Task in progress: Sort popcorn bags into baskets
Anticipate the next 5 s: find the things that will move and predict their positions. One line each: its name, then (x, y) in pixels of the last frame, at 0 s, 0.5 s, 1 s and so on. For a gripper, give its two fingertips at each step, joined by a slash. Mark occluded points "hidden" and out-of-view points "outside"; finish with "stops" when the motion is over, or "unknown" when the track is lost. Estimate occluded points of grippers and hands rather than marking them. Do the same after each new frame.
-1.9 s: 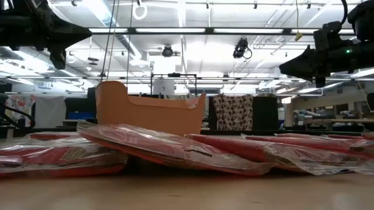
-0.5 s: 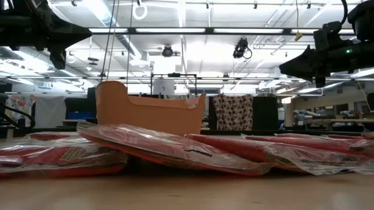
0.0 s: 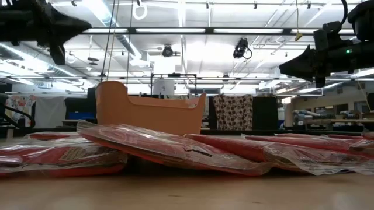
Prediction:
red popcorn bag: (172, 149) (172, 149) (172, 149) (172, 149) (172, 149) (172, 145) (172, 122) (171, 99) (171, 80) hidden hidden
robot's left gripper: (92, 25)/(91, 24) (91, 18)/(90, 18) (88, 4)/(88, 4) (120, 29)/(118, 24) (136, 63)/(131, 61) (148, 87)/(124, 92) (142, 107)/(103, 126) (132, 130)/(117, 137) (139, 50)/(138, 49) (139, 61)/(139, 61) (137, 84)/(139, 84)
robot's right gripper: (278, 68)/(280, 72) (278, 63)/(279, 68) (282, 29)/(281, 35) (282, 11)/(278, 18) (273, 6)/(269, 14) (272, 8)/(268, 15) (271, 11)/(267, 18) (271, 11)/(267, 18) (271, 12)/(267, 19) (270, 14)/(266, 21) (269, 16)/(266, 22)

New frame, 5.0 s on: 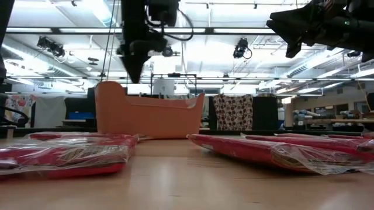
red popcorn bag: (276, 153) (276, 153) (283, 154) (291, 154) (299, 154) (295, 143) (232, 79) (161, 73) (147, 104) hidden hidden
robot's left gripper: (137, 84)/(139, 84) (199, 73)/(201, 70) (214, 112)/(199, 122) (227, 135)/(209, 154) (243, 125)/(226, 144) (232, 137)/(231, 138) (198, 67)/(198, 67) (147, 66)/(147, 66) (135, 96)/(135, 96) (142, 98)/(143, 100) (169, 89)/(163, 91)

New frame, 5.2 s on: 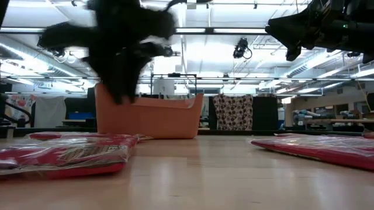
red popcorn bag: (84, 138) (85, 138) (87, 138) (103, 125) (129, 102) (155, 79) (156, 82) (151, 89) hidden hidden hidden
robot's left gripper: (131, 103)/(119, 106) (78, 122)/(62, 131) (76, 135)/(60, 147) (78, 131)/(77, 132) (138, 73)/(138, 73) (152, 59)/(152, 59) (146, 71)/(146, 71) (143, 78)/(143, 78) (154, 75)/(154, 73) (151, 52)/(142, 47) (86, 72)/(53, 73)

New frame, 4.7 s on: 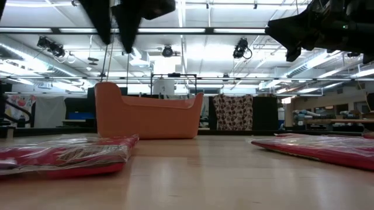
red popcorn bag: (61, 157) (61, 157) (61, 157) (63, 155) (94, 146) (124, 140) (131, 140) (132, 139) (133, 138) (144, 123) (164, 87)
robot's left gripper: (128, 51)/(108, 46) (70, 82)/(34, 85) (78, 97)/(43, 102) (94, 145)/(63, 148) (112, 149)/(95, 155) (141, 119)/(138, 123) (151, 113)/(144, 124) (139, 132)/(126, 151) (124, 144)/(122, 148) (130, 125)/(130, 125) (159, 68)/(159, 68)

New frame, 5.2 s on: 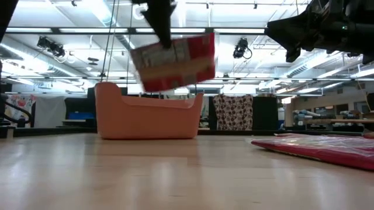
red popcorn bag: (175, 63) (152, 88) (150, 106) (152, 113) hidden hidden hidden hidden hidden hidden hidden
red popcorn bag: (325, 151) (325, 151) (325, 151) (325, 151) (325, 151) (325, 151) (326, 151) (321, 145) (309, 140) (273, 143) (251, 145)
robot's left gripper: (168, 48)/(168, 48) (148, 69)/(148, 69) (144, 98)/(144, 98) (151, 98)/(151, 100) (184, 95)/(182, 97) (250, 91)/(247, 98) (271, 129)/(263, 142) (271, 144)/(264, 151) (252, 110)/(252, 110) (216, 87)/(216, 88) (200, 86)/(199, 86)

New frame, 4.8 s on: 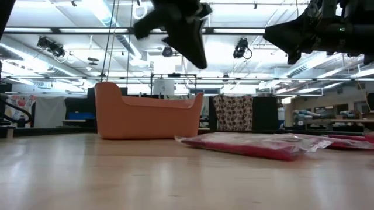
red popcorn bag: (251, 145) (251, 145) (248, 144) (242, 136) (223, 102) (180, 69) (144, 72) hidden hidden hidden hidden
robot's left gripper: (204, 67)/(204, 67) (213, 119)/(207, 127) (220, 138)/(210, 151) (209, 143)/(209, 143) (200, 84)/(200, 84) (163, 41)/(163, 41) (133, 80)/(133, 80) (154, 87)/(154, 89) (162, 60)/(162, 56) (166, 31)/(164, 25) (162, 20)/(161, 14)
robot's right gripper: (264, 30)/(262, 35) (264, 30)/(262, 35) (264, 30)/(262, 35) (264, 30)/(262, 35) (264, 31)/(262, 36) (264, 30)/(262, 36) (264, 30)/(262, 35) (264, 30)/(262, 35) (256, 27)/(253, 33) (237, 46)/(237, 52) (257, 52)/(258, 58)

